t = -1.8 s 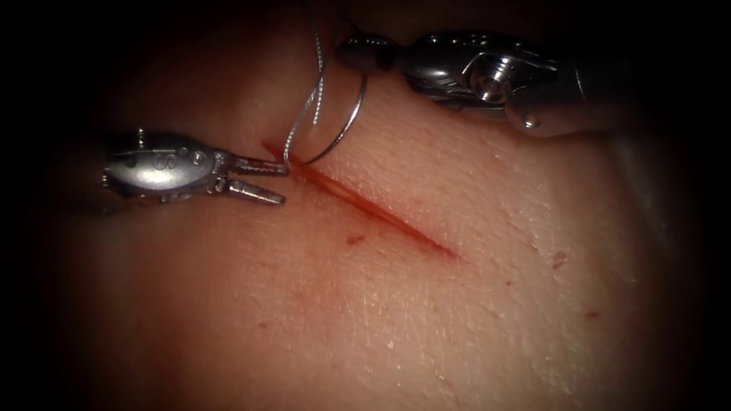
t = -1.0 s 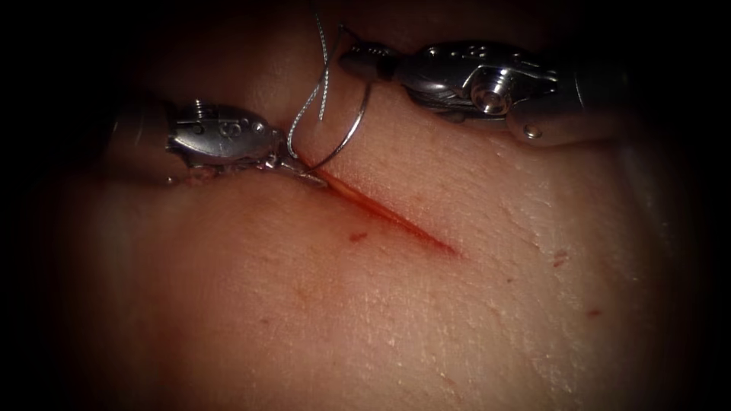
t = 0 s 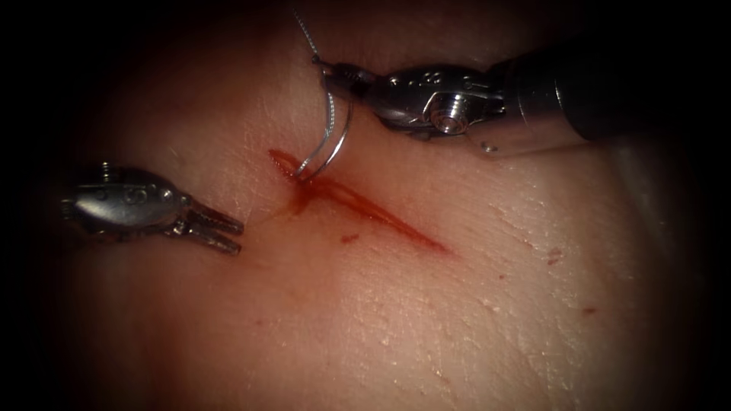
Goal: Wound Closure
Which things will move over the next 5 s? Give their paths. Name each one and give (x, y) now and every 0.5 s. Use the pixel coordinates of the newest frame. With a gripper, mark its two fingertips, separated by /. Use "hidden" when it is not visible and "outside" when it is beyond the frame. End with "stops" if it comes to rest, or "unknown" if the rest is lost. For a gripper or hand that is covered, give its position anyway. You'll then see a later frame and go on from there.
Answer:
curved metal suture needle: (345, 129) (349, 131) (332, 142) (329, 142) (325, 142) (316, 143) (311, 141) (310, 143) (304, 146) (299, 148) (294, 155)
braided suture thread: (323, 103) (329, 100) (318, 97) (316, 97) (313, 97) (307, 95) (305, 93) stops
right gripper: (326, 71)/(323, 80) (330, 66)/(328, 74) (307, 83)/(305, 91) (307, 83)/(304, 91) (306, 83)/(303, 91) (300, 79)/(297, 89) (296, 78)/(292, 89) (295, 82)/(290, 92) (290, 87)/(285, 98) (284, 91)/(280, 103) (280, 99)/(276, 110)

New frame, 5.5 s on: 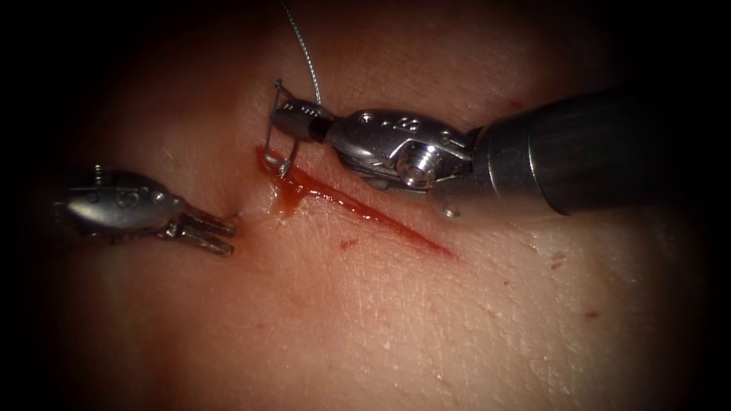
curved metal suture needle: (286, 164) (268, 183) (254, 199) (276, 184) (286, 179) (289, 177) (291, 176) (288, 178) (265, 195) (223, 232) (195, 194)
braided suture thread: (299, 92) (302, 87) (304, 84) (307, 86) (309, 87) (313, 89) (316, 89) (315, 89) (316, 80) (319, 66) (305, 74)
left gripper: (234, 231)/(232, 251) (213, 230)/(210, 250) (195, 229)/(191, 249) (206, 220)/(199, 253) (218, 215)/(211, 248) (226, 184)/(219, 227) (248, 178)/(241, 224) (256, 199)/(250, 231) (235, 228)/(228, 246) (183, 262)/(172, 277) (135, 227)/(126, 239)
right gripper: (275, 106)/(271, 118) (262, 129)/(257, 139) (250, 150)/(246, 159) (298, 124)/(271, 151) (344, 131)/(321, 170) (350, 158)/(332, 202) (353, 164)/(335, 210) (355, 165)/(336, 211) (354, 167)/(335, 214) (353, 171)/(335, 219) (356, 161)/(335, 212)

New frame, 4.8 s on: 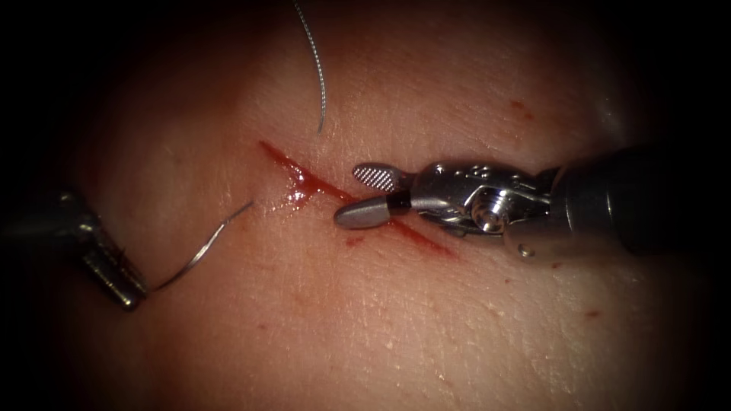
curved metal suture needle: (201, 253) (186, 106) hidden hidden (137, 29) (129, 73) (121, 157) hidden hidden (89, 132) (102, 136)
braided suture thread: (318, 65) (287, 87) (280, 91) (279, 91) (275, 94) (258, 117) (229, 170) (256, 116) (271, 100) (284, 94) (279, 104)
left gripper: (146, 291)/(135, 306) (119, 130)/(113, 139) outside outside outside outside (64, 217)/(61, 227) outside outside (43, 163)/(41, 174) (57, 168)/(55, 177)
right gripper: (353, 171)/(335, 219) (360, 145)/(337, 202) (327, 149)/(304, 203) (284, 161)/(262, 209) (240, 170)/(219, 212) (212, 211)/(206, 223) (160, 278)/(154, 289) (178, 266)/(157, 329) (244, 213)/(218, 282) (276, 168)/(250, 228) (232, 200)/(226, 210)

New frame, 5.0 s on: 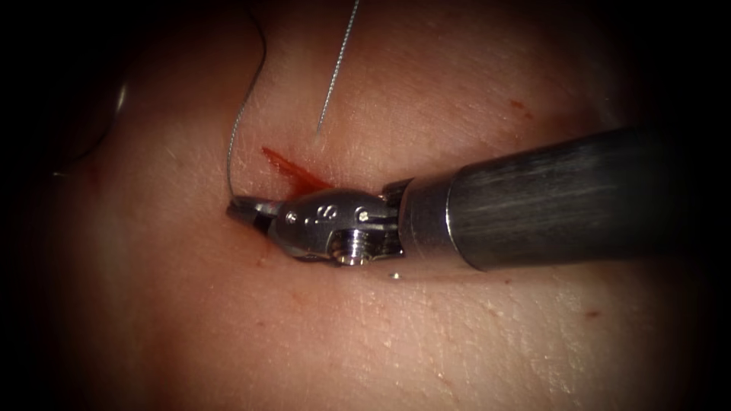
braided suture thread: (279, 104) (271, 139) (289, 117) (301, 103) (303, 102) (300, 103) (295, 127) (275, 170) (276, 183) (295, 173) (315, 163)
left gripper: (57, 168)/(55, 177) (67, 169)/(65, 179) (53, 165)/(51, 175) (48, 162)/(45, 172) (55, 160)/(53, 171) (62, 161)/(59, 171) (65, 163)/(63, 173) (69, 164)/(67, 174) (73, 166)/(70, 176) (76, 169)/(73, 179) (79, 171)/(77, 182)
right gripper: (232, 200)/(226, 210) (235, 273)/(230, 283) (225, 287)/(209, 340) (230, 270)/(208, 345) (260, 204)/(236, 271) (253, 191)/(239, 224) (255, 255)/(249, 267) (238, 336)/(231, 350) (233, 336)/(224, 364) (257, 286)/(243, 336) (280, 235)/(263, 308)

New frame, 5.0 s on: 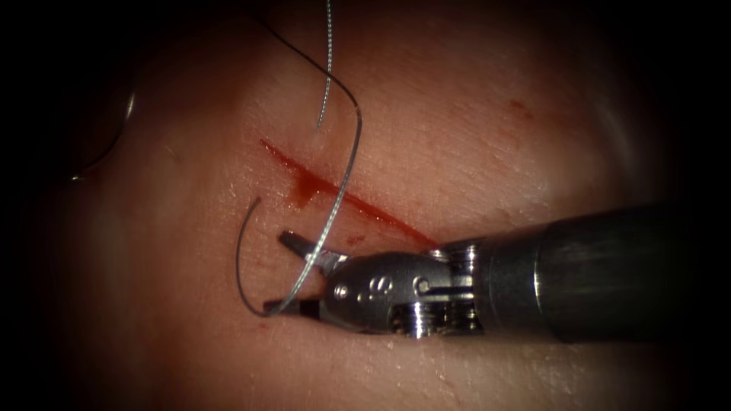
curved metal suture needle: (115, 139) (123, 140) (126, 139) (130, 148) (134, 156) (132, 159) (128, 145) (141, 145) stops
braided suture thread: (315, 163) (240, 142) (262, 131) (268, 163) (275, 194) (302, 209) (364, 176) (356, 179) (356, 185) (373, 182) (390, 178)
left gripper: (79, 171)/(77, 182) (87, 175)/(86, 185) (89, 175)/(88, 186) (93, 184)/(92, 197) (96, 194)/(95, 207) (94, 197)/(93, 210) (88, 181)/(87, 192) (102, 178)/(101, 191) stops
right gripper: (280, 235)/(263, 308) (244, 188)/(225, 253) (246, 213)/(240, 226) (279, 284)/(273, 292) (313, 355)/(306, 358) (343, 397)/(332, 409) (329, 301)/(311, 364) (279, 208)/(262, 281) (251, 218)/(235, 277) (246, 278)/(234, 319) (242, 338)/(233, 360)

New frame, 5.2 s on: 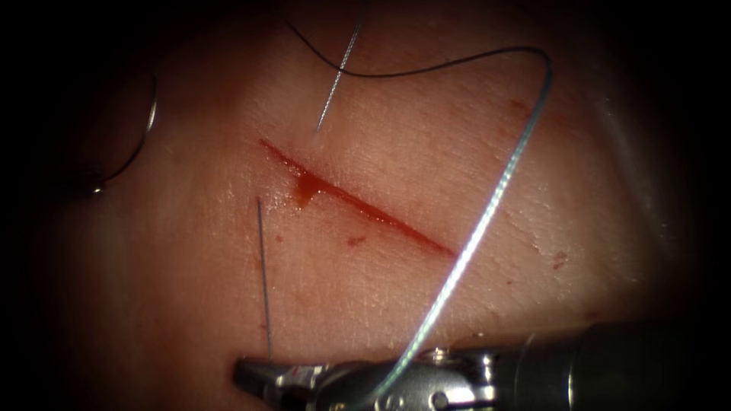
braided suture thread: (396, 177) (415, 181) (420, 191) (417, 205) (415, 183) (410, 198) (381, 177) (377, 178) stops
right gripper: (240, 362)/(233, 377) (299, 369)/(284, 401) (301, 305)/(283, 355) (264, 193)/(248, 261) (236, 227)/(231, 241) (239, 299)/(234, 314) (283, 334)/(276, 358) (424, 294)/(409, 341) (565, 255)/(542, 324) (609, 96)/(580, 161) (571, 23)/(540, 83)

